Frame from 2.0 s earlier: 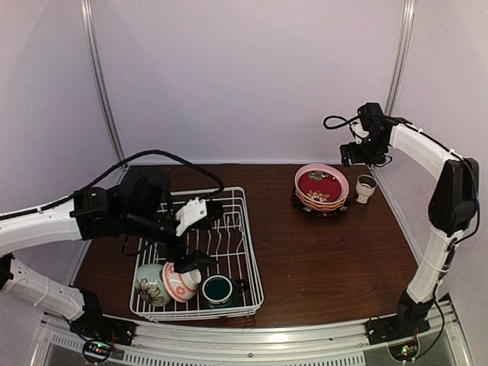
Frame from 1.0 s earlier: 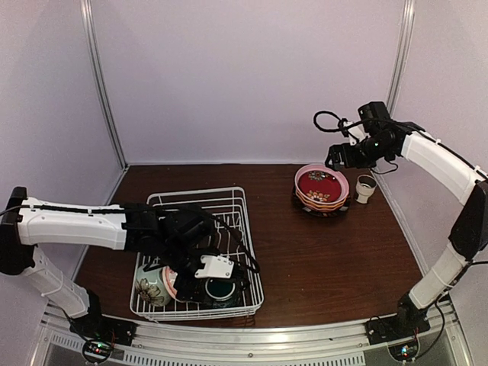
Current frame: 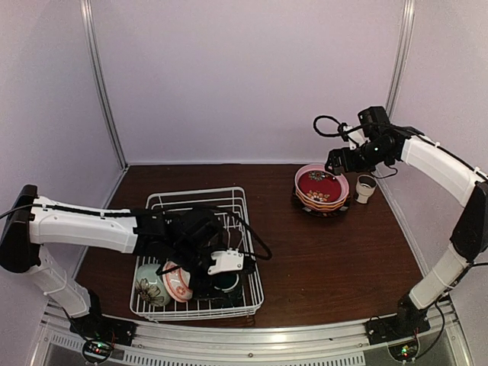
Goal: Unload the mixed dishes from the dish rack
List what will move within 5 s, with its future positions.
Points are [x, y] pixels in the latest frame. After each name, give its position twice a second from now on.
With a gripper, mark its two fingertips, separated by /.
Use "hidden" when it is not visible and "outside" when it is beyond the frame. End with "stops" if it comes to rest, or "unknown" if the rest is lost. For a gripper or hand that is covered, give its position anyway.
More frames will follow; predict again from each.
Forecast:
dark green mug: [227, 289] [223, 275] [222, 235] [221, 201] [219, 187] [222, 187] [231, 184] [261, 177] [347, 198] [377, 205] [376, 214]
robot's left gripper: [230, 269]/[227, 300] [224, 257]/[222, 291] [216, 211]/[224, 250] [209, 178]/[225, 217] [204, 166]/[222, 205] [206, 168]/[223, 208] [205, 169]/[222, 209] [183, 160]/[208, 194] [189, 165]/[214, 198] [190, 168]/[216, 199] [195, 168]/[220, 199]
robot's right gripper: [326, 169]/[351, 167] [310, 177]/[332, 175] [293, 172]/[305, 176] [265, 177]/[266, 184] [250, 188]/[245, 195] [238, 193]/[234, 197] [237, 189]/[235, 190] [270, 172]/[270, 173] [340, 195]/[341, 195] [369, 201]/[370, 201] [370, 209]/[371, 209]

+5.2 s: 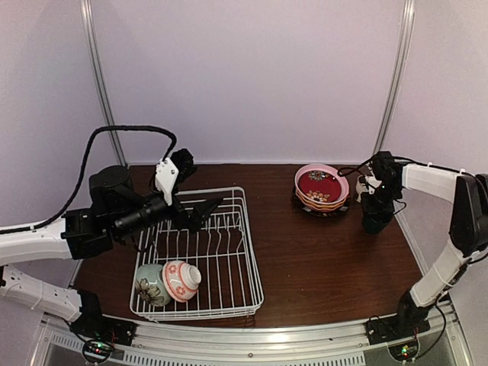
orange and white patterned bowl: [181, 281] [181, 281] [181, 281] [181, 281] [181, 281] [181, 281] [181, 281] [181, 280] [188, 268] [200, 225] [208, 179]
robot's left gripper: [196, 169]/[222, 199] [192, 174]/[217, 201] [188, 204]/[209, 230] [187, 240]/[201, 267] [193, 260]/[202, 285] [196, 268]/[201, 288] [197, 268]/[201, 288] [198, 269]/[201, 286] [206, 257]/[211, 274] [207, 195]/[218, 209] [207, 150]/[221, 160]
robot's right gripper: [367, 215]/[368, 215] [362, 214]/[370, 214] [357, 203]/[380, 202] [349, 187]/[374, 187] [352, 164]/[376, 165] [353, 152]/[376, 156] [350, 153]/[373, 157] [349, 154]/[371, 158] [345, 156]/[366, 162] [328, 160]/[340, 173] [275, 162]/[276, 178]

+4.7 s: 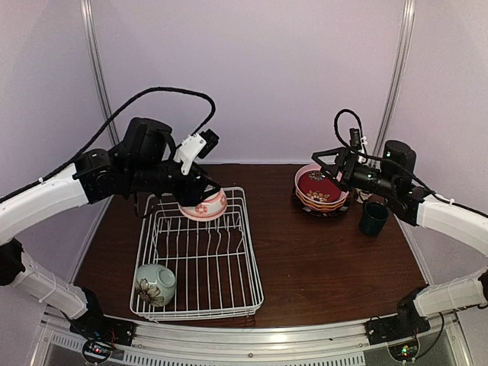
orange and white patterned bowl: [203, 203] [210, 167] [213, 165] [216, 164] [222, 163] [231, 167] [255, 170] [314, 199] [332, 216] [332, 223] [330, 228]
robot's left gripper: [208, 176]/[220, 189] [205, 139]/[219, 149] [208, 138]/[221, 147] [209, 138]/[221, 147] [213, 137]/[224, 145] [199, 127]/[221, 143] [192, 136]/[216, 151] [192, 149]/[218, 164] [193, 159]/[219, 175] [190, 166]/[216, 180] [188, 166]/[215, 180]
robot's right gripper: [313, 156]/[321, 169] [264, 160]/[260, 176] [249, 148]/[238, 163] [240, 151]/[232, 162] [231, 152]/[231, 153] [233, 150]/[232, 151] [253, 163]/[253, 163] [305, 206]/[305, 206] [319, 224]/[320, 223] [319, 233]/[320, 233] [316, 243]/[322, 237]

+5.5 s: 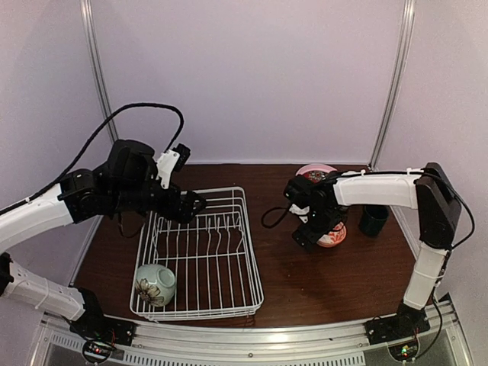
pale green floral bowl: [155, 284] [155, 284] [155, 284] [155, 284] [155, 284] [155, 284] [156, 282] [157, 280] [163, 279] [167, 281] [170, 283]
white wire dish rack: [197, 254] [197, 254] [197, 254] [197, 254] [197, 254] [197, 254] [197, 254] [199, 254] [206, 254] [210, 255] [213, 255]
robot's left gripper: [179, 191]/[206, 204] [159, 227]/[183, 241] [156, 256]/[178, 282] [162, 262]/[178, 288] [163, 266]/[176, 289] [162, 265]/[174, 286] [160, 265]/[171, 284] [162, 262]/[172, 280] [168, 261]/[178, 279] [172, 265]/[182, 283] [175, 264]/[184, 282]
robot's right gripper: [306, 246]/[327, 226] [300, 226]/[324, 208] [297, 217]/[322, 201] [300, 218]/[325, 204] [301, 219]/[326, 205] [300, 219]/[324, 206] [300, 219]/[325, 206] [296, 219]/[320, 207] [284, 207]/[308, 200] [281, 207]/[305, 201] [281, 207]/[304, 201]

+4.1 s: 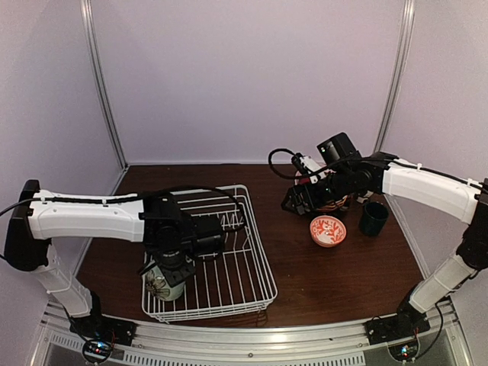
pale green floral bowl: [165, 279] [168, 282] [172, 283] [180, 280] [192, 271] [200, 250] [202, 229] [204, 218] [207, 216] [212, 213] [211, 223]
robot's left gripper: [169, 261]/[179, 278] [173, 265]/[182, 283] [176, 264]/[185, 282] [185, 261]/[192, 279] [192, 253]/[202, 271] [193, 228]/[205, 245] [191, 209]/[205, 226] [188, 199]/[203, 214] [191, 196]/[206, 211] [195, 194]/[210, 208] [192, 192]/[207, 205]
robot's right gripper: [283, 207]/[307, 200] [281, 207]/[305, 201] [281, 207]/[304, 201] [281, 210]/[304, 203] [281, 210]/[304, 203] [271, 213]/[291, 212] [249, 205]/[260, 214] [234, 200]/[236, 216] [222, 200]/[217, 221] [219, 202]/[215, 215] [214, 210]/[214, 211]

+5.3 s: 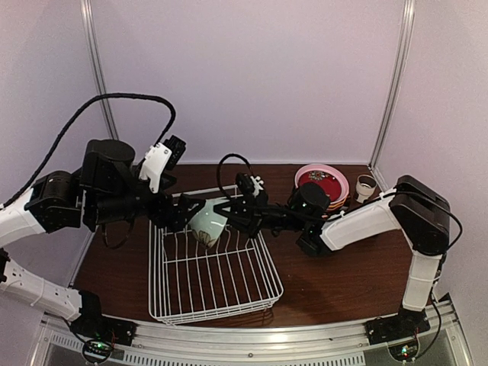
pale green floral bowl: [210, 222] [233, 196] [300, 204] [327, 212] [330, 218] [331, 223] [330, 227] stops
robot's left gripper: [176, 181]/[204, 203] [161, 177]/[192, 194] [162, 176]/[192, 192] [163, 178]/[192, 194] [164, 179]/[193, 195] stops
robot's right gripper: [214, 210]/[214, 211] [228, 198]/[228, 198] [293, 207]/[294, 206] [320, 217]/[321, 216] [320, 228]/[321, 227] [322, 232]/[322, 231] [322, 235]/[327, 231] [321, 237]/[327, 230] [318, 233]/[326, 225] [320, 235]/[322, 234] [318, 236]/[321, 232]

